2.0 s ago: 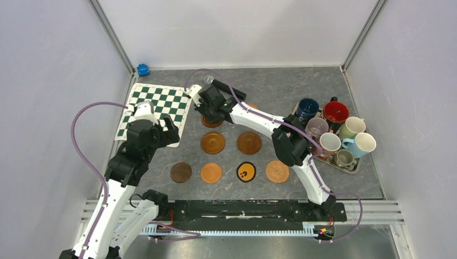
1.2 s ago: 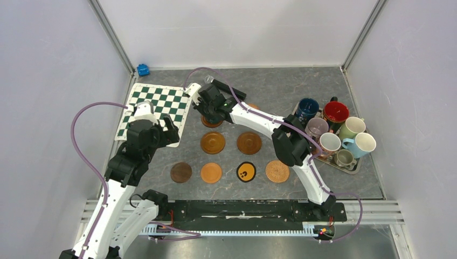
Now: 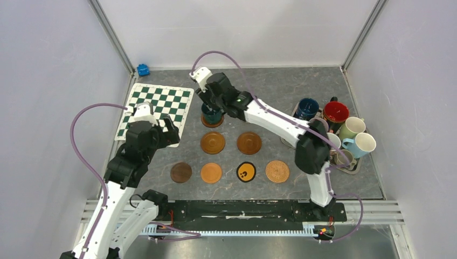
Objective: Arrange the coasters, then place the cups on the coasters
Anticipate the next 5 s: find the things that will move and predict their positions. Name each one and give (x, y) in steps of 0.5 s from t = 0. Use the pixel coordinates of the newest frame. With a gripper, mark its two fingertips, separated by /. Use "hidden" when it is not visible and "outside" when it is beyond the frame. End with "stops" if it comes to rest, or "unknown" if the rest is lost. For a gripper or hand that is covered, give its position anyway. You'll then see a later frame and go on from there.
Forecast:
lilac mug: (316, 129) (316, 129) (316, 129) (315, 129) (314, 131) (314, 131) (314, 129) (290, 123) (262, 118) (228, 124) (212, 132)
robot's left gripper: (156, 133)/(177, 128) (161, 134)/(182, 131) (162, 135)/(183, 132) (162, 135)/(183, 132) (162, 135)/(183, 132) (162, 135)/(183, 132) (162, 135)/(183, 132) (162, 135)/(183, 132) (156, 134)/(178, 130) (140, 136)/(162, 129) (137, 136)/(160, 128)
robot's right gripper: (206, 100)/(212, 94) (271, 101)/(278, 99) (308, 114)/(314, 114) (306, 121)/(312, 122) (305, 126)/(309, 126) (306, 125)/(307, 125) (307, 122)/(308, 122) (306, 112)/(307, 112) (262, 112)/(263, 112) (214, 129)/(214, 129) (204, 140)/(205, 139)

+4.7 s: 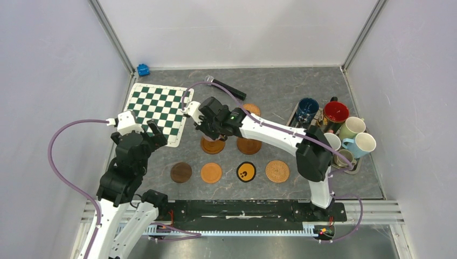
robot's left gripper: (138, 136)/(160, 128) (137, 136)/(160, 128) (138, 136)/(160, 128) (137, 137)/(160, 128) (137, 136)/(160, 128) (138, 136)/(160, 129) (155, 134)/(176, 130) (168, 134)/(189, 132) stops
robot's right gripper: (206, 134)/(207, 133) (204, 143)/(204, 142) (206, 144)/(207, 143) (207, 144)/(207, 142) (207, 143)/(208, 140) (206, 140)/(207, 135) (238, 108)/(242, 105) (291, 109)/(298, 108) (298, 104)/(306, 103) (314, 99)/(323, 100) (329, 100)/(338, 102)

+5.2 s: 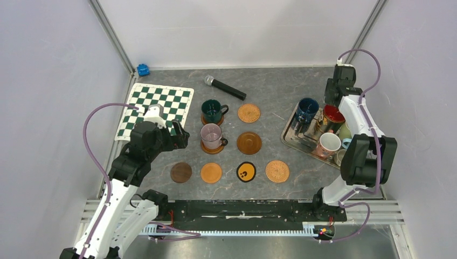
black mug with red interior: (333, 116) (332, 117) (332, 117) (331, 117) (331, 116) (332, 110) (312, 97) (276, 96) (257, 103) (250, 105) (252, 105)
robot's right gripper: (329, 101)/(338, 103) (322, 112)/(330, 113) (322, 115)/(327, 115) (320, 113)/(321, 113) (323, 108)/(323, 108) (324, 101)/(325, 101) (304, 88)/(305, 88) (266, 93)/(266, 93) (249, 103)/(250, 102) (242, 99)/(242, 99) (244, 101)/(245, 101)

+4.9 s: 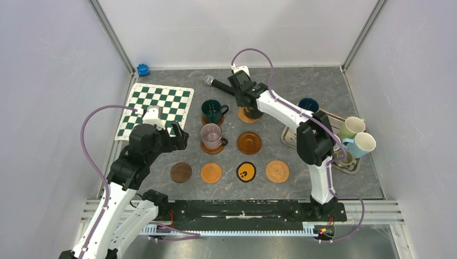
robot's right gripper: (244, 101)/(245, 100) (244, 101)/(245, 101) (243, 101)/(243, 101) (241, 101)/(242, 101) (240, 102)/(241, 102) (239, 102)/(240, 102) (237, 100)/(240, 99) (245, 85)/(253, 83) (296, 98)/(304, 97) (297, 101)/(306, 100) (298, 104)/(305, 103)

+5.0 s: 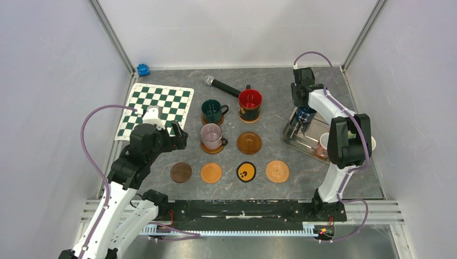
dark blue mug: (306, 112) (306, 112) (306, 112) (307, 111) (288, 123) (266, 132) (251, 136) stops
robot's right gripper: (298, 104)/(305, 103) (298, 106)/(303, 105) (299, 107)/(300, 107) (300, 106)/(301, 106) (282, 118)/(282, 118) (257, 137)/(258, 136) (243, 139)/(243, 139) (243, 143)/(243, 142) (244, 145)/(244, 144) (243, 145)/(243, 142) (241, 139)/(243, 134)

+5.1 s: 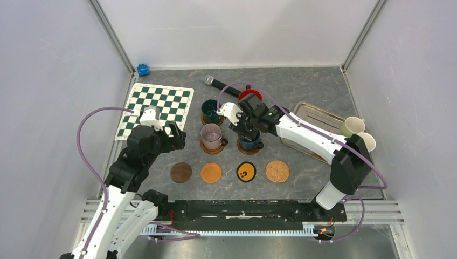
salmon mug with white interior: (328, 145) (328, 145) (328, 145) (328, 145) (328, 145) (328, 145) (327, 146) (327, 140) (316, 120) (270, 112) (228, 126)
robot's left gripper: (164, 136)/(184, 133) (165, 136)/(186, 134) (167, 136)/(188, 135) (170, 137)/(190, 137) (170, 137)/(191, 137) (170, 137)/(190, 137) (170, 137)/(190, 137) (170, 137)/(190, 137) (170, 137)/(191, 137) (179, 136)/(198, 137) (147, 124)/(170, 121)
robot's right gripper: (241, 137)/(243, 132) (268, 116)/(271, 114) (301, 125)/(305, 125) (320, 129)/(327, 131) (321, 137)/(329, 140) (322, 131)/(331, 134) (317, 135)/(325, 137) (320, 139)/(321, 139) (310, 113)/(310, 113) (257, 116)/(258, 116) (213, 127)/(213, 126)

